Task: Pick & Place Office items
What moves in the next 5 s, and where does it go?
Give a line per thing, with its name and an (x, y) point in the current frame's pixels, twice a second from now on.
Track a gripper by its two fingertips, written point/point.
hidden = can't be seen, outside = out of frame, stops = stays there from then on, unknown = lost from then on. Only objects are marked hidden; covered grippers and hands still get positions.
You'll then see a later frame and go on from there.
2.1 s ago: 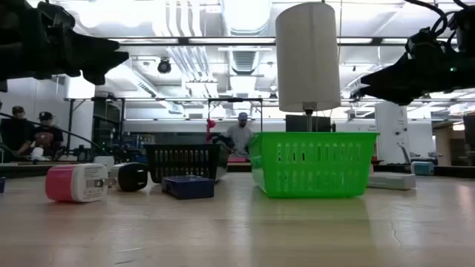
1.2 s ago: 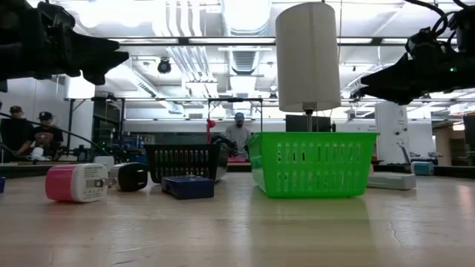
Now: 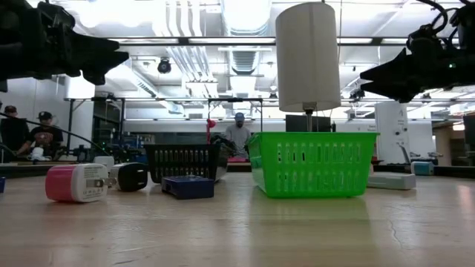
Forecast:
robot's right gripper: (360, 77)/(361, 88) (374, 86)/(385, 101) (375, 79)/(395, 89) (391, 102)/(413, 105) (399, 96)/(421, 100) (419, 105)/(442, 105) (416, 103)/(436, 99) (409, 95)/(428, 92) (416, 107)/(437, 102) (420, 129)/(448, 125) (410, 148)/(435, 142)

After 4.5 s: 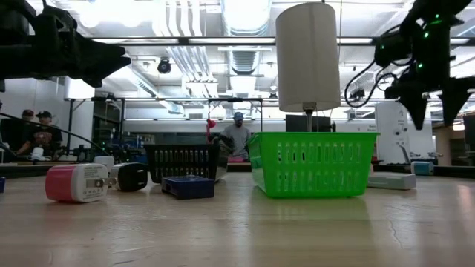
teal and white charger: (422, 168) (422, 168) (422, 168) (422, 168) (422, 168) (420, 168) (414, 168) (409, 168) (409, 168) (413, 159) (419, 138)
robot's right gripper: (420, 129)/(448, 125) (410, 148)/(435, 142) (409, 164)/(433, 157) (410, 174)/(432, 165) (405, 172)/(428, 165) (404, 172)/(428, 166) (401, 172)/(423, 167) (401, 176)/(414, 174) (402, 175)/(411, 174) (407, 167)/(417, 166) (411, 143)/(421, 143)

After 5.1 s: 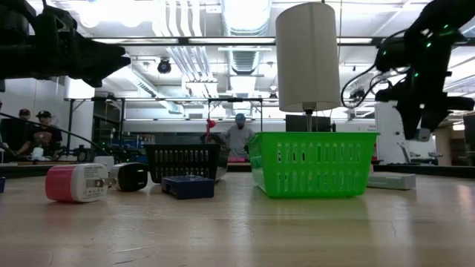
teal and white charger: (420, 134) (404, 103) (388, 72) (363, 68) (338, 70) (317, 95) (309, 135) (311, 159) (311, 171) (310, 179) (310, 179)
green plastic basket: (312, 164) (312, 164) (312, 164) (312, 164) (312, 164) (312, 164) (312, 164) (317, 161) (321, 160) (318, 164) (318, 164)
robot's right gripper: (410, 138)/(421, 139) (394, 102)/(403, 105) (378, 74)/(385, 80) (350, 67)/(355, 74) (326, 67)/(331, 76) (306, 93)/(311, 102) (297, 138)/(303, 144) (298, 159)/(303, 164) (297, 162)/(304, 169) (288, 141)/(295, 149) (301, 86)/(309, 94)

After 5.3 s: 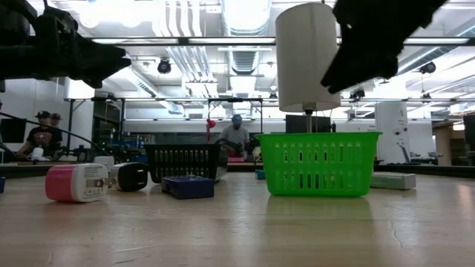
teal and white charger: (310, 179) (310, 179) (310, 179) (310, 179) (310, 179) (310, 179) (310, 179) (310, 179) (310, 179) (318, 177) (339, 172)
pink and white charger: hidden hidden hidden hidden hidden hidden hidden hidden (326, 112) (336, 125) (341, 145)
green plastic basket: (318, 164) (318, 164) (318, 164) (318, 164) (318, 164) (318, 164) (318, 164) (318, 164) (318, 164) (327, 162) (347, 156)
robot's right gripper: (324, 85)/(331, 91) (347, 114)/(354, 118) (353, 136)/(361, 140) (351, 158)/(359, 159) (353, 173)/(361, 174) (354, 177)/(360, 177) (346, 151)/(352, 153) (330, 115)/(333, 120) (324, 106)/(323, 115) (337, 134)/(334, 145) (338, 157)/(337, 166)

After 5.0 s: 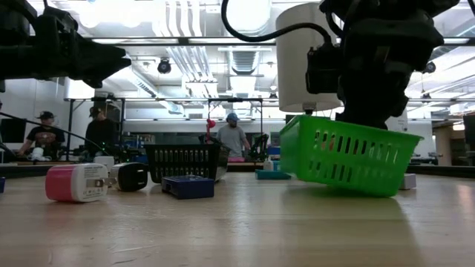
pink and white charger: (341, 145) (373, 181) stops
robot's right gripper: (338, 157)/(337, 166) (332, 150)/(331, 163) (303, 94)/(306, 105) (320, 65)/(323, 70) (355, 73)/(354, 81) (461, 85)/(466, 97) outside outside outside outside outside

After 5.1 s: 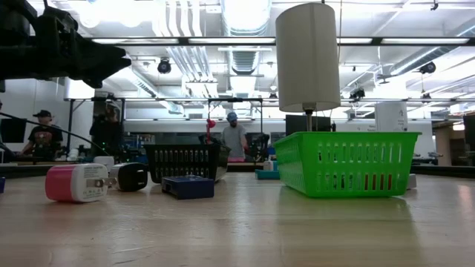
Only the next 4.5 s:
white charger: hidden hidden hidden hidden (412, 62) (368, 72) (340, 88) (333, 107) (328, 132) (324, 151)
robot's right gripper: outside outside outside outside (396, 55)/(400, 67) (358, 65)/(364, 75) (327, 86)/(331, 98) (326, 97)/(327, 112) (312, 133)/(313, 143) (310, 133)/(311, 146)

